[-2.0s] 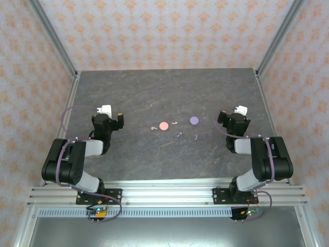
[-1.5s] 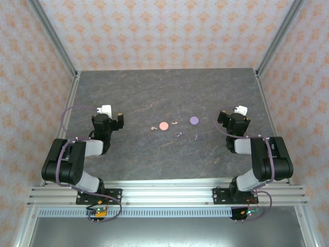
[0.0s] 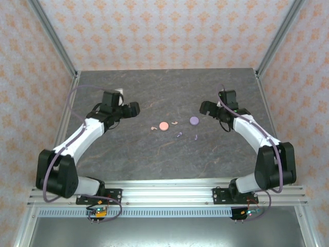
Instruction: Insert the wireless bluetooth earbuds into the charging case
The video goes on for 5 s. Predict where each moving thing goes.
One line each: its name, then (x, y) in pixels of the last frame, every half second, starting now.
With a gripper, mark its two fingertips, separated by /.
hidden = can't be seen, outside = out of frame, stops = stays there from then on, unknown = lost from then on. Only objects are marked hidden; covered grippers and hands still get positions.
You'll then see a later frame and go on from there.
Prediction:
robot's left gripper: (122, 110)/(136, 107) (149, 117)/(153, 117) (155, 117)/(158, 117) (157, 120)/(159, 120) (157, 124)/(159, 124) (156, 127)/(159, 127) (161, 120)/(162, 119) (162, 122)/(163, 121) (159, 126)/(160, 126) (156, 127)/(160, 127) (155, 125)/(161, 124)
robot's right gripper: (204, 108)/(220, 113) (180, 121)/(187, 122) (168, 124)/(170, 124) (169, 128)/(171, 128) (168, 124)/(170, 124) (169, 120)/(170, 121) (173, 127)/(174, 128) (171, 132)/(172, 132) (168, 127)/(169, 127) (171, 125)/(172, 125) (171, 128)/(175, 130)

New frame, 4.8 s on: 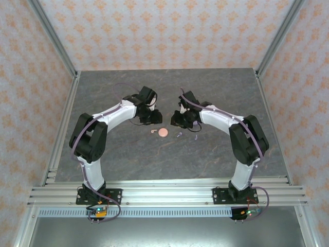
robot's left gripper: (156, 123)/(161, 122) (154, 127)/(161, 126) (155, 129)/(162, 128) (156, 131)/(163, 130) (158, 131)/(164, 130) (159, 130)/(165, 129) (160, 130)/(165, 129) (160, 131)/(166, 129) (161, 131)/(166, 130) (165, 132)/(169, 131) (165, 131)/(168, 130)
robot's right gripper: (172, 124)/(175, 125) (167, 129)/(172, 131) (166, 132)/(170, 134) (166, 132)/(170, 134) (167, 132)/(170, 134) (168, 131)/(171, 133) (168, 131)/(171, 132) (169, 131)/(171, 132) (169, 131)/(172, 132) (172, 132)/(174, 133) (177, 131)/(180, 132)

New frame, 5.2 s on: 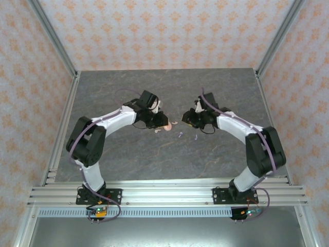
pink round charging case: (167, 126) (169, 114) (170, 112) (170, 113) (170, 113) (171, 104) stops
robot's left gripper: (165, 125)/(167, 124) (166, 109)/(168, 110) (169, 110)/(170, 111) (169, 112)/(170, 113) (167, 110)/(171, 113) (160, 106)/(165, 107) (166, 107)/(170, 108) stops
robot's right gripper: (182, 120)/(186, 122) (181, 105)/(186, 106) (177, 110)/(180, 109) (173, 114)/(175, 113) (173, 113)/(174, 112) (174, 105)/(175, 104) stops

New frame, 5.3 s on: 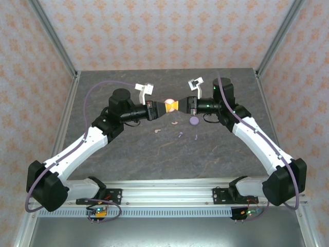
pink round charging case: (170, 105) (171, 114) (169, 120) (171, 120) (173, 121) (175, 122) (170, 119) (167, 117) stops
robot's left gripper: (168, 106)/(170, 107) (168, 110)/(170, 111) (167, 120)/(168, 123) (169, 120)/(170, 123) (171, 120)/(173, 122) (173, 123)/(175, 126) (167, 120)/(169, 123) (164, 118)/(166, 121) stops
robot's right gripper: (173, 106)/(174, 106) (177, 108)/(182, 107) (181, 116)/(187, 114) (176, 120)/(182, 117) (176, 119)/(183, 117) (180, 111)/(189, 110) (182, 109)/(191, 111) (177, 120)/(180, 121) (175, 126)/(177, 127) (178, 125)/(179, 126) (177, 123)/(178, 124)

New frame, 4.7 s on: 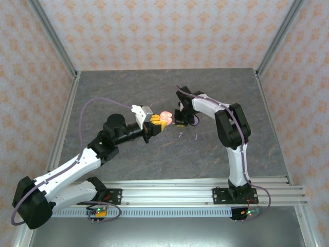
pink earbud: (175, 123) (174, 122) (174, 121) (174, 121) (173, 121) (173, 121) (173, 121) (174, 121) (175, 121) (179, 121) (184, 117)
robot's right gripper: (178, 125)/(179, 126) (177, 122)/(178, 122) (175, 121)/(176, 121) (175, 120)/(177, 120) (171, 117)/(177, 118) (171, 118)/(176, 119) (171, 120)/(176, 120) (172, 120)/(176, 120) (173, 120)/(175, 120) (178, 123)/(180, 123) (183, 113)/(185, 114)

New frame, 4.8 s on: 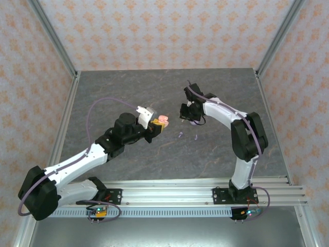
pink round charging case: (163, 121) (165, 122) (167, 121) (170, 119) stops
robot's left gripper: (161, 122)/(163, 124) (163, 123)/(165, 125) (165, 122)/(167, 123) (169, 121)/(171, 122) (170, 118)/(172, 120) stops
robot's right gripper: (183, 117)/(185, 118) (183, 108)/(185, 109) (179, 104)/(181, 104) (175, 106)/(178, 106) (172, 108)/(175, 108) (172, 108)/(174, 108) (172, 109)/(174, 109) (171, 110)/(174, 110) (169, 113)/(172, 112) stops

